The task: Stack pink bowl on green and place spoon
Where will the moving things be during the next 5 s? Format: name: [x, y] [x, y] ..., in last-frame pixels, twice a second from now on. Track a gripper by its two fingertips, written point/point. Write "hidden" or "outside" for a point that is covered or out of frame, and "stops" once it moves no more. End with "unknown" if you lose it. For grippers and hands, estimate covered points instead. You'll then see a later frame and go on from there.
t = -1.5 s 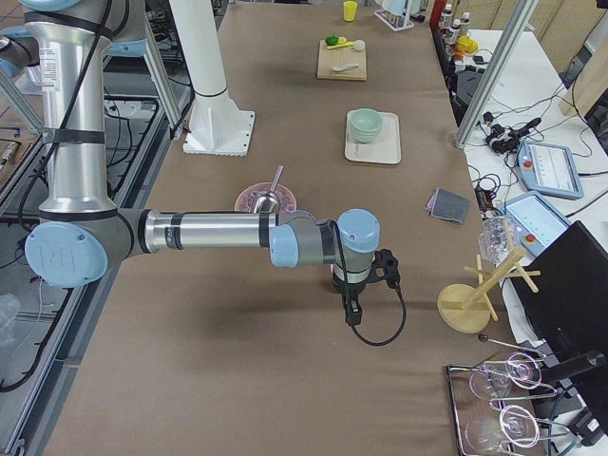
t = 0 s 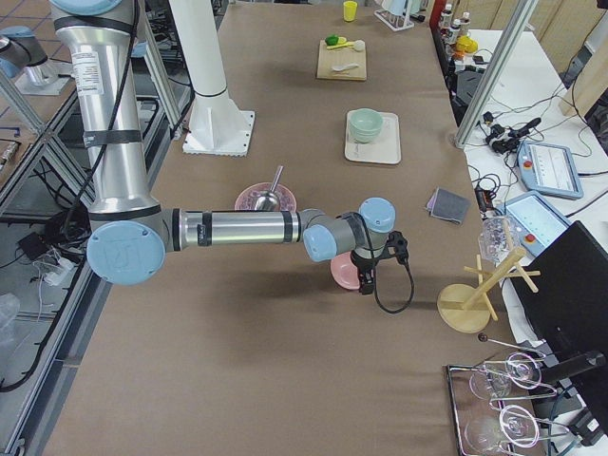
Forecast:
small pink bowl: [351, 271] [359, 256] [367, 242] [375, 226] [383, 142] [378, 129] [372, 123] [367, 118] hidden hidden hidden
left gripper: [362, 267]/[368, 268] [370, 253]/[376, 254] [378, 239]/[384, 241] [387, 224]/[391, 226] [392, 139]/[397, 141] [382, 124]/[388, 126] [372, 115]/[378, 117] [364, 108]/[371, 110] [367, 113]/[376, 115] [371, 118]/[380, 120] [374, 128]/[385, 131]
right gripper: outside outside outside outside [344, 18]/[345, 14] [343, 30]/[344, 26] [343, 42]/[344, 38] [343, 53]/[343, 49] [345, 58]/[346, 54] [348, 63]/[349, 60] [351, 68]/[352, 65]

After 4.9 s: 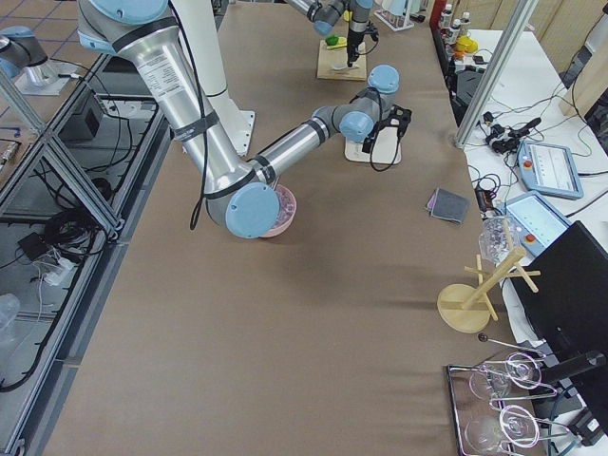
white spoon: [345, 67] [351, 71] [356, 74] [365, 86] [371, 100] [373, 108] [375, 116] stops
left gripper: [373, 122]/[384, 124] [377, 152]/[388, 154] [381, 181]/[392, 184] [376, 220]/[387, 222] [368, 247]/[381, 247] [368, 250]/[380, 250] [367, 253]/[379, 253] [365, 267]/[377, 267] [356, 284]/[368, 283] [344, 293]/[356, 291] [343, 287]/[355, 285]
right gripper: [350, 67]/[351, 65] [356, 71]/[357, 68] [363, 74]/[363, 72] [372, 86]/[372, 83] [378, 92]/[378, 89] [377, 87]/[377, 83] [376, 81]/[376, 77] [361, 43]/[362, 38] [349, 12]/[350, 9] outside outside

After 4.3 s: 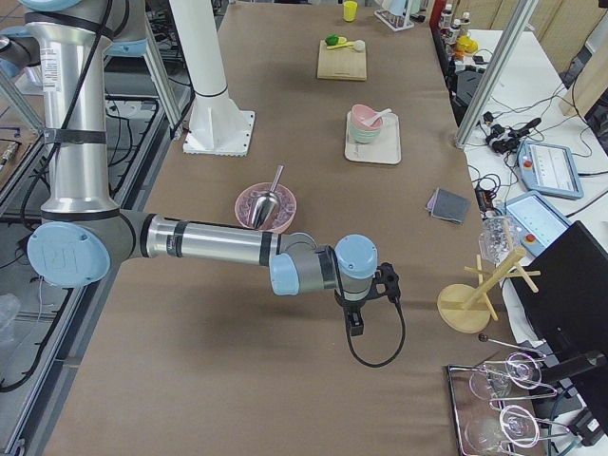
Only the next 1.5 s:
left gripper: [344, 294]/[356, 293] [343, 289]/[356, 287] [342, 283]/[355, 281] [342, 279]/[354, 276]

